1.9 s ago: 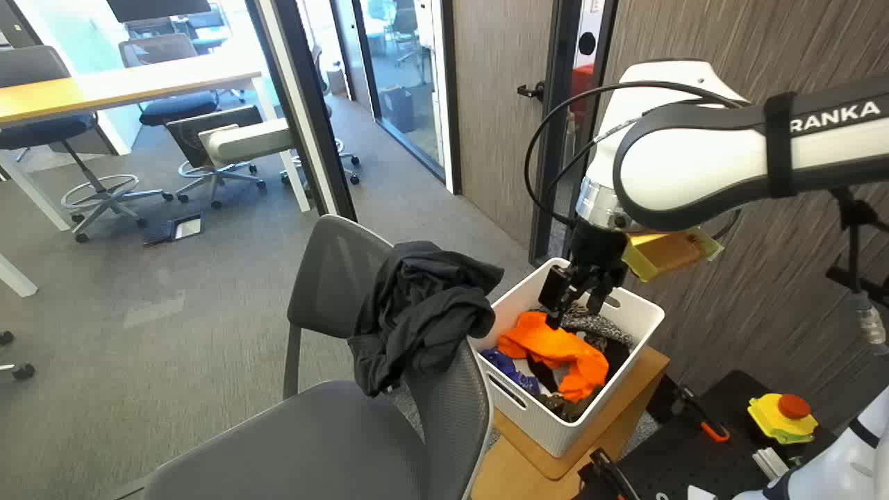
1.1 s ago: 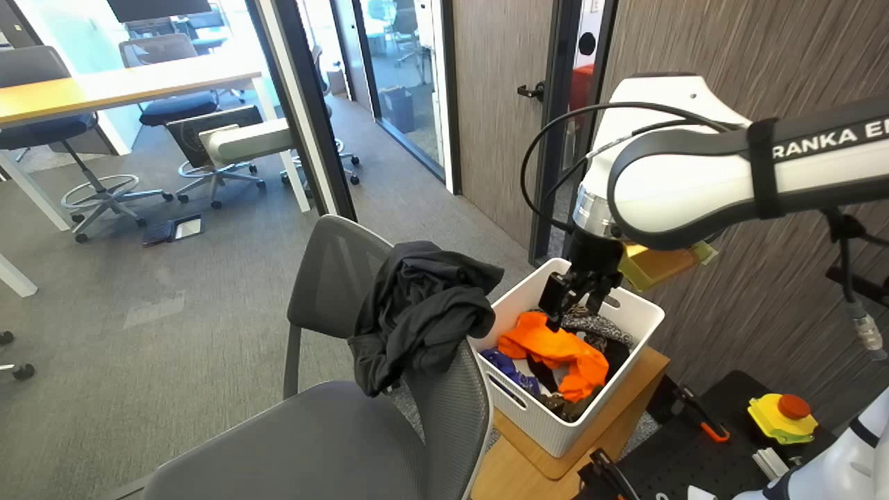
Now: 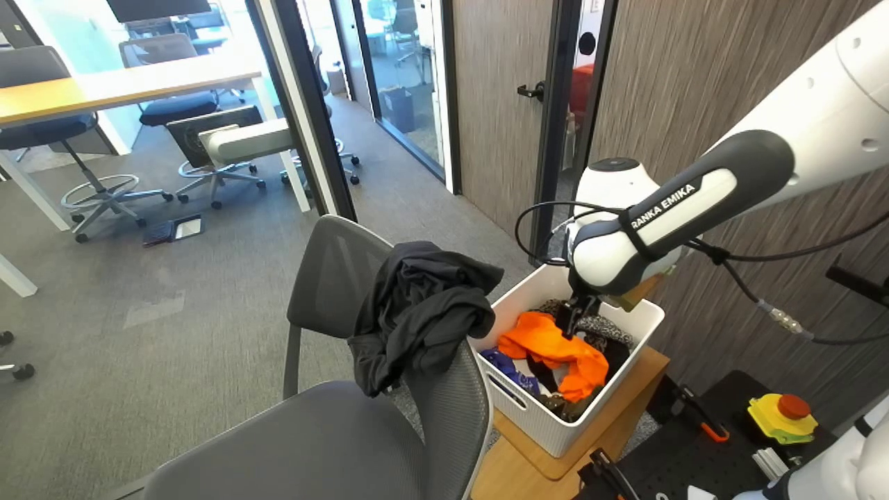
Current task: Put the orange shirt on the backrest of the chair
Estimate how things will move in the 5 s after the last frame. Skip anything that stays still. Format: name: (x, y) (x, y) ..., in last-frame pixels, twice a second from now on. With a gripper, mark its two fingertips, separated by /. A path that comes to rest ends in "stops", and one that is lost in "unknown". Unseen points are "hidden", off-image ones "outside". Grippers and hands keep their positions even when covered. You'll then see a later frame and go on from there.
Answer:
orange shirt: (557, 353) (557, 353) (557, 353) (557, 353) (557, 352) (553, 345) (541, 312) (519, 275) (476, 239) (429, 229) (381, 219)
gripper: (591, 313)/(569, 336) (588, 328)/(569, 352) (587, 338)/(570, 362) (581, 345)/(569, 363) (576, 352)/(573, 356) (573, 351)/(570, 354) (560, 308)/(557, 311) (530, 252)/(526, 255) (483, 211)/(479, 215) (415, 187)/(408, 191) (346, 194)/(339, 196)

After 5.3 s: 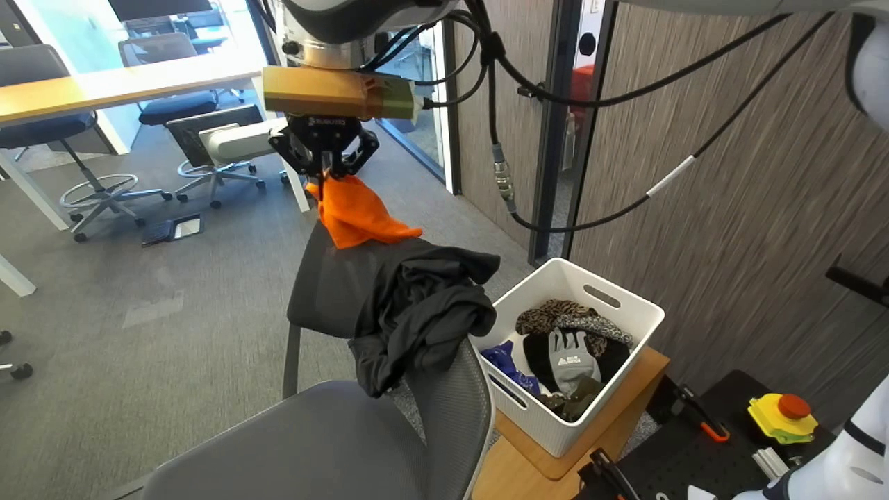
orange shirt: (356, 214) (343, 212) (330, 209) (331, 221) (340, 243) (353, 263) (364, 277) (367, 279) stops
black garment: (418, 308) (418, 308) (418, 308) (418, 308) (418, 308) (419, 308) (421, 311) (424, 315) (427, 319) (430, 324) (431, 327)
gripper: (332, 196)/(325, 196) (307, 170)/(300, 169) (304, 166)/(297, 165) (329, 192)/(323, 191) (340, 214)/(334, 213) (351, 229)/(344, 228) (365, 251)/(358, 250) (377, 256)/(351, 256) (401, 244)/(339, 247) (474, 205)/(410, 217) (579, 210)/(535, 237)

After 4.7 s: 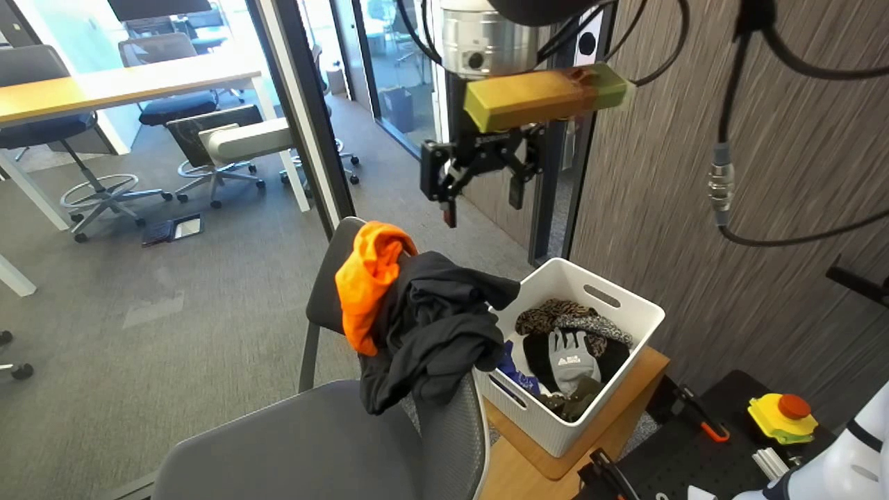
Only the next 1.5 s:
gripper: (514, 204)/(454, 221) (601, 212)/(565, 242) (635, 214)/(607, 246) (645, 220)/(618, 250)

